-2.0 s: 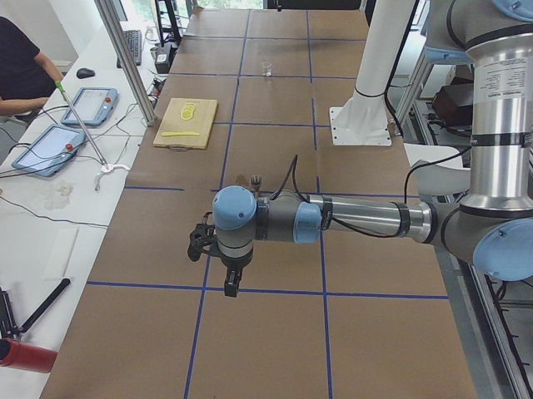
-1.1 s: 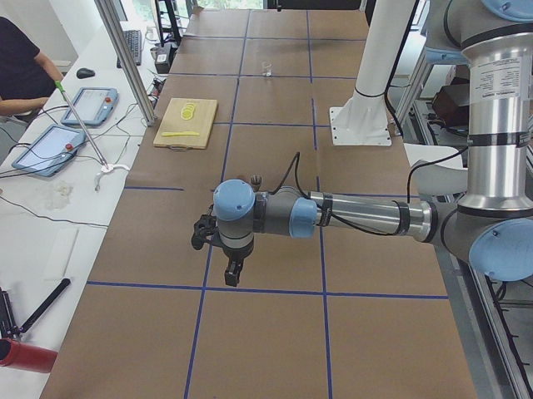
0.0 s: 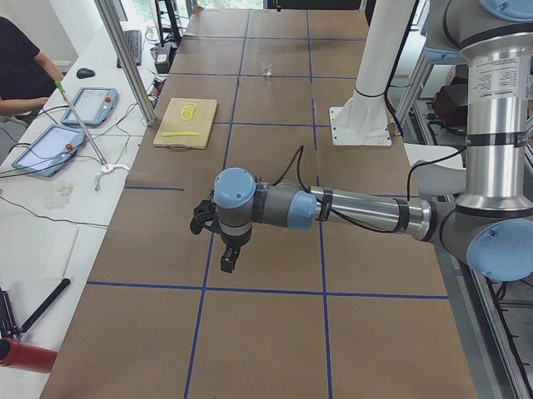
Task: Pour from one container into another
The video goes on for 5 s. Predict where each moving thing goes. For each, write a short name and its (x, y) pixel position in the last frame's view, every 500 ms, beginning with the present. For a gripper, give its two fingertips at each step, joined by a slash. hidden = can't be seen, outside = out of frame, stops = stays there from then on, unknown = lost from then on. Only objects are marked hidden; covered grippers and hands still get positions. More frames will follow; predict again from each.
robot's left gripper: (231, 266)/(242, 238) (230, 249)/(243, 222) (232, 217)/(242, 192) (240, 192)/(248, 171) (250, 178)/(255, 160) (256, 179)/(256, 161) (259, 188)/(257, 169) (259, 190)/(258, 171) (257, 193)/(257, 176) (257, 201)/(256, 183) (256, 202)/(255, 187)

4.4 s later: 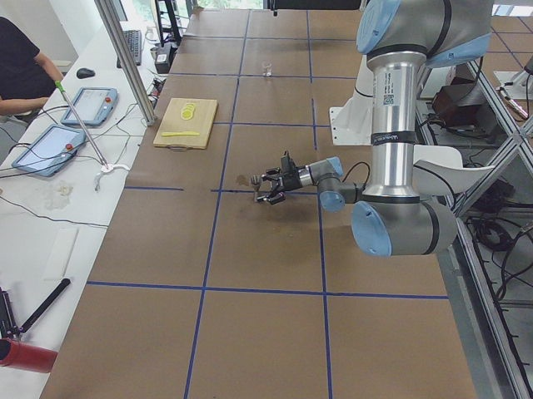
steel jigger: (257, 189) (257, 189) (257, 189) (257, 189) (257, 189) (257, 189) (256, 186) (255, 177) (255, 166) (256, 156) (264, 138)
robot's left gripper: (257, 200)/(256, 182) (256, 202)/(256, 186) (255, 200)/(255, 188) (255, 198)/(255, 188) (255, 197)/(255, 188) (255, 195)/(255, 190) (255, 192)/(255, 188) (253, 182)/(254, 178) (253, 171)/(253, 167) (253, 161)/(254, 157) (260, 143)/(262, 140)
robot's right gripper: (275, 18)/(272, 13) (275, 17)/(272, 12) (275, 17)/(272, 12) (275, 17)/(272, 12) (275, 17)/(272, 12) (275, 17)/(272, 12) (275, 17)/(272, 12) (275, 17)/(272, 12) (274, 18)/(271, 14) (272, 26)/(269, 21) (271, 34)/(268, 30)

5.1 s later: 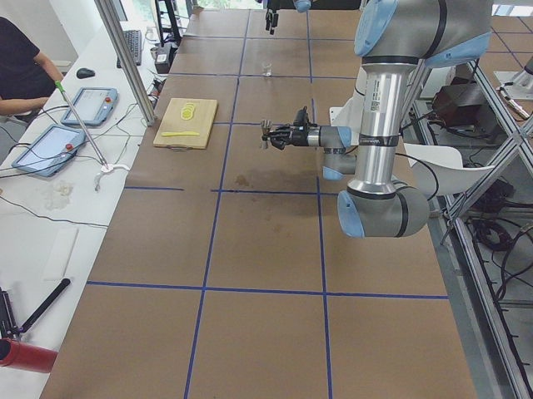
steel jigger: (266, 134) (270, 127) (274, 120) (276, 116) stops
robot's left gripper: (262, 138)/(264, 135) (270, 127)/(272, 125) (275, 122)/(277, 120) stops
robot's right gripper: (271, 36)/(267, 32) (269, 44)/(265, 39) (273, 50)/(269, 45) (278, 60)/(274, 52) (278, 68)/(276, 60) (272, 74)/(272, 66) (270, 78)/(270, 70) (268, 77)/(269, 68) stops

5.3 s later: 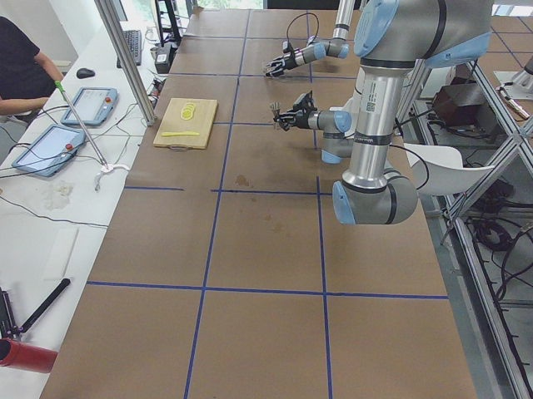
steel jigger: (276, 116) (276, 116) (276, 115) (276, 114) (276, 114) (276, 113) (275, 113) (274, 109) (274, 107) stops
small clear glass cup: (266, 69) (266, 69) (268, 71) (269, 74) (271, 75) (275, 73) (279, 71) (280, 72) (278, 74) (276, 75) (273, 75)
robot's left gripper: (274, 120)/(276, 117) (274, 120)/(276, 117) (274, 120)/(276, 117) (275, 119)/(277, 117) (275, 118)/(278, 115) (275, 121)/(277, 119) (273, 117)/(275, 114) (272, 112)/(275, 110) (273, 111)/(275, 109) (274, 108)/(276, 106) (274, 107)/(276, 104)
robot's right gripper: (265, 75)/(266, 68) (264, 74)/(264, 69) (264, 73)/(264, 68) (264, 76)/(264, 70) (269, 81)/(267, 76) (275, 76)/(273, 70) (278, 76)/(275, 69) (279, 77)/(276, 70) (277, 79)/(273, 71) (275, 79)/(271, 71) (272, 82)/(268, 73)

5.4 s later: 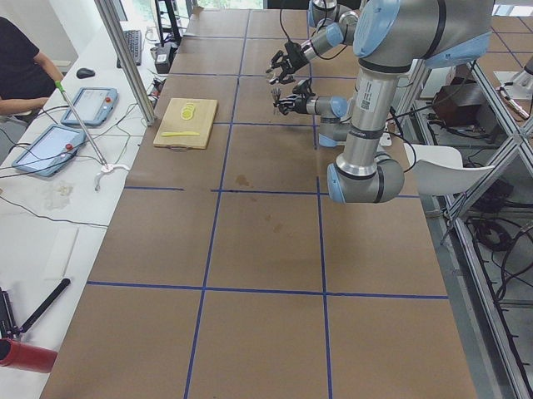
small clear glass cup: (272, 76) (272, 74) (272, 72) (272, 71) (272, 70) (272, 70) (272, 69) (272, 67) stops
robot's right gripper: (269, 82)/(265, 72) (266, 77)/(262, 67) (267, 77)/(263, 66) (270, 77)/(266, 67) (271, 76)/(266, 66) (271, 76)/(266, 65) (270, 74)/(265, 64) (269, 72)/(264, 61) stops

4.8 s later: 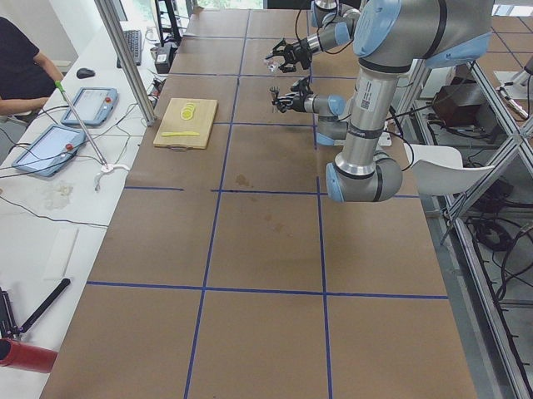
steel jigger: (274, 100) (274, 100) (274, 100) (274, 98) (273, 97) (265, 112) (259, 140) (255, 178) (253, 206) (254, 211) (255, 217)
robot's left gripper: (273, 103)/(275, 101) (273, 103)/(275, 101) (273, 104)/(275, 101) (273, 103)/(275, 101) (271, 101)/(274, 98) (264, 111)/(266, 108) (255, 143)/(257, 140) (248, 186)/(251, 183) (252, 214)/(254, 210) (253, 225)/(254, 220) (254, 225)/(256, 221)

